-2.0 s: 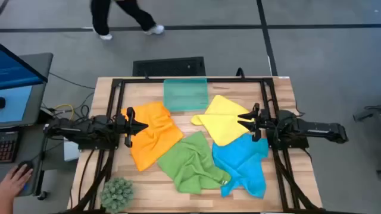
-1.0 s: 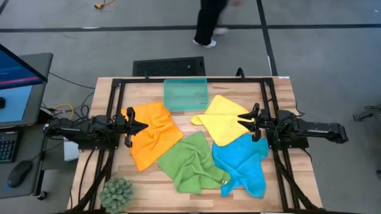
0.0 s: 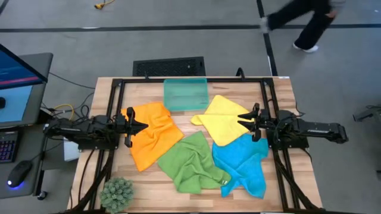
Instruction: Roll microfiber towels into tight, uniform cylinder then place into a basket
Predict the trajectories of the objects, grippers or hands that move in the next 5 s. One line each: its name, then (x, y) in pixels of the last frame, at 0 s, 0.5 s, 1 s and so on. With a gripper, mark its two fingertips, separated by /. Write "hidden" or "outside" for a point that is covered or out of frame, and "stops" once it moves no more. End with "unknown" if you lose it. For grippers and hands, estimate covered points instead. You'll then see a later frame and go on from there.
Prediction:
robot's left gripper: (148, 125)/(148, 125) (148, 125)/(148, 125) (148, 125)/(148, 125) (148, 125)/(148, 125) (148, 125)/(148, 125) (148, 125)/(148, 125) (148, 125)/(148, 125) (148, 132)/(148, 132) (149, 129)/(147, 136) (140, 117)/(138, 125) (153, 116)/(152, 125)

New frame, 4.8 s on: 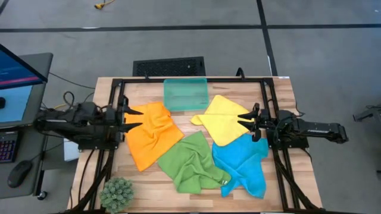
robot's left gripper: (144, 113)/(144, 122) (160, 127)/(158, 135) (155, 148)/(154, 156) (151, 162)/(151, 170) (144, 166)/(146, 173) (145, 162)/(147, 169) (146, 164)/(147, 170) (146, 165)/(147, 171) (144, 163)/(145, 169) (142, 160)/(142, 161) (148, 169)/(148, 169)

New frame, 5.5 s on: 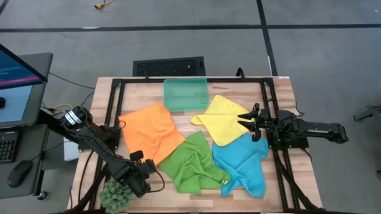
green towel: (193, 165) (193, 165) (193, 165) (193, 165) (193, 165) (193, 165) (193, 165) (193, 164) (196, 158) (204, 147) (213, 135)
yellow towel: (226, 120) (226, 120) (226, 120) (226, 120) (226, 120) (226, 120) (226, 120) (226, 120) (226, 118) (227, 115) (231, 113)
robot's right gripper: (238, 121)/(238, 116) (238, 121)/(238, 116) (250, 112)/(248, 107) (244, 114)/(243, 108) (222, 147)/(220, 141) (209, 161)/(208, 155) (206, 169)/(205, 163) (207, 164)/(207, 159) (209, 151)/(210, 147) (222, 129)/(223, 127) (228, 117)/(229, 116)

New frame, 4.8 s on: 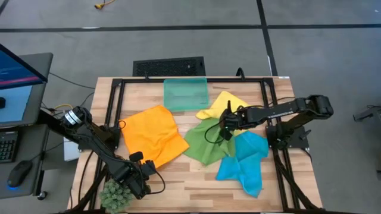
orange towel: (154, 137) (154, 137) (154, 137) (154, 137) (156, 140) (157, 141) (157, 141) (157, 141) (157, 141) (158, 141) (161, 144)
green towel: (209, 141) (218, 127) stops
robot's left gripper: (148, 174)/(148, 174) (148, 174)/(148, 174) (148, 174)/(148, 174) (148, 174)/(148, 174) (151, 178)/(151, 178) (153, 180)/(153, 180) (153, 179)/(153, 179) (154, 179)/(154, 179) (154, 179)/(154, 179) (157, 175)/(157, 175) (159, 181)/(159, 181)
robot's right gripper: (227, 123)/(227, 122) (237, 109)/(238, 109) (240, 109)/(241, 108) (239, 114)/(242, 111) (220, 126)/(222, 122) (204, 152)/(203, 146) (196, 159)/(195, 154) (192, 164)/(189, 157) (194, 159)/(192, 153) (194, 157)/(194, 157) (200, 156)/(200, 155)

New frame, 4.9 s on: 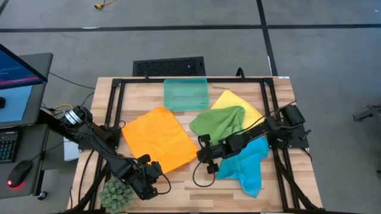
orange towel: (159, 142) (169, 152) (175, 158) (175, 158) (174, 156) (173, 155) (173, 151) stops
robot's left gripper: (158, 178)/(158, 178) (161, 192)/(161, 192) (162, 198)/(162, 198) (156, 183)/(156, 183) (153, 172)/(153, 172) (149, 159)/(149, 159) (147, 150)/(147, 150) (146, 153)/(146, 153) (145, 151)/(145, 151) stops
robot's right gripper: (199, 155)/(198, 155) (206, 165)/(206, 165) (211, 174)/(211, 174) (208, 169)/(208, 169) (201, 151)/(201, 151) (196, 139)/(196, 139) (194, 129)/(194, 129) (192, 128)/(192, 128) (192, 125)/(192, 125) (192, 125)/(192, 124) (191, 125)/(193, 121)

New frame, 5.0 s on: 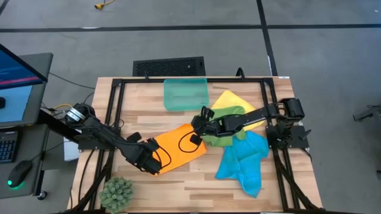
orange towel: (174, 149) (176, 148) (174, 152) (170, 158) (169, 161) (168, 162) (166, 163) (164, 165) (164, 169) (164, 169) (168, 165)
robot's left gripper: (145, 148)/(147, 152) (156, 153)/(158, 156) (155, 157)/(157, 160) (160, 182)/(162, 185) (172, 153)/(174, 156) (167, 147)/(169, 151) (163, 150)/(165, 152) (160, 157)/(163, 159) (172, 154)/(174, 158) (177, 155)/(178, 159) (176, 149)/(178, 153)
robot's right gripper: (191, 125)/(193, 121) (202, 138)/(203, 134) (205, 152)/(206, 147) stops

